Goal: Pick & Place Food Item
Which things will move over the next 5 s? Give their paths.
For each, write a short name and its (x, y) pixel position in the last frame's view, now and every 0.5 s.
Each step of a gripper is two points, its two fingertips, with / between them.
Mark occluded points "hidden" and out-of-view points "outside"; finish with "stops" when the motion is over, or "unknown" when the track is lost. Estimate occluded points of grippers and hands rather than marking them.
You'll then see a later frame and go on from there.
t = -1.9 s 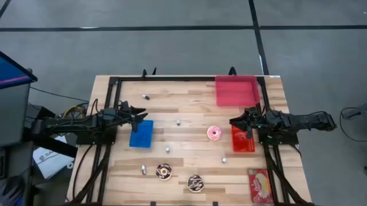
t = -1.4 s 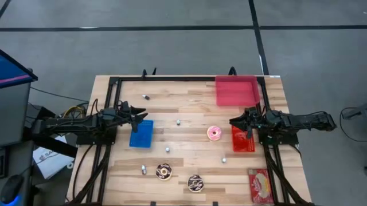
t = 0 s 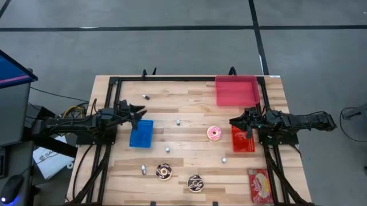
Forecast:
robot's left gripper: (145, 106)/(147, 110) (147, 108)/(148, 109) (151, 110)/(150, 110) (135, 87)/(132, 89) (147, 60)/(151, 64) (140, 78)/(142, 84) (142, 99)/(141, 105) (153, 88)/(151, 94) (147, 88)/(145, 96) (143, 96)/(141, 104) (145, 95)/(143, 103)
robot's right gripper: (229, 122)/(229, 120) (229, 122)/(229, 120) (230, 117)/(230, 116) (240, 112)/(238, 110) (242, 104)/(240, 103) stops

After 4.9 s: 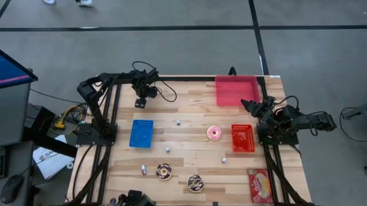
robot's left gripper: (144, 95)/(143, 103) (147, 95)/(145, 102) (147, 98)/(147, 102) (149, 100)/(148, 102) (152, 100)/(152, 102) (154, 101)/(154, 103) (147, 120)/(148, 122) (151, 126)/(151, 128) (147, 126)/(147, 129) stops
robot's right gripper: (242, 101)/(241, 100) (242, 101)/(241, 100) (241, 101)/(240, 101) (241, 101)/(240, 101) (242, 101)/(240, 101) (244, 100)/(242, 99) (246, 99)/(244, 98) (250, 97)/(248, 96) stops

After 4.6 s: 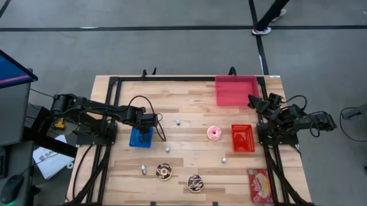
robot's left gripper: (148, 125)/(148, 129) (145, 126)/(146, 131) (135, 157)/(135, 162) (137, 178)/(135, 183) (147, 167)/(143, 172) (144, 164)/(140, 168) (145, 167)/(142, 171) (147, 169)/(143, 173) (146, 170)/(144, 172) (149, 151)/(148, 154) (147, 125)/(148, 127)

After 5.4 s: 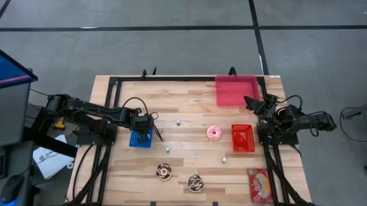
robot's left gripper: (146, 126)/(147, 129) (145, 126)/(147, 131) (154, 141)/(151, 148) (166, 146)/(163, 154) (170, 145)/(167, 152) (169, 146)/(167, 152) (170, 146)/(167, 153) (169, 149)/(168, 151) (165, 135)/(165, 137) (143, 129)/(144, 131) (143, 129)/(145, 132)

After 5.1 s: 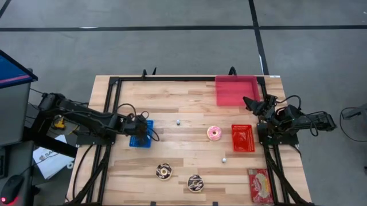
robot's left gripper: (145, 129)/(147, 132) (160, 120)/(161, 126) (176, 116)/(177, 125) (179, 119)/(179, 126) (179, 120)/(180, 125) (180, 121)/(180, 123) (169, 117)/(170, 118) (152, 124)/(153, 126) (147, 123)/(148, 124) (146, 124)/(149, 126) (153, 124)/(156, 126)

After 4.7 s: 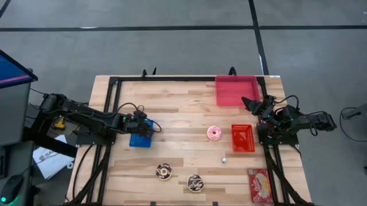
robot's left gripper: (147, 124)/(150, 126) (159, 122)/(160, 125) (161, 112)/(163, 115) (162, 114)/(163, 117) stops
robot's right gripper: (243, 98)/(242, 98) (245, 102)/(243, 101) (230, 132)/(231, 130) (225, 149)/(226, 147) (222, 156)/(224, 149) (220, 158)/(223, 151) (221, 162)/(224, 155) (223, 165)/(226, 158) (222, 163)/(225, 158) stops

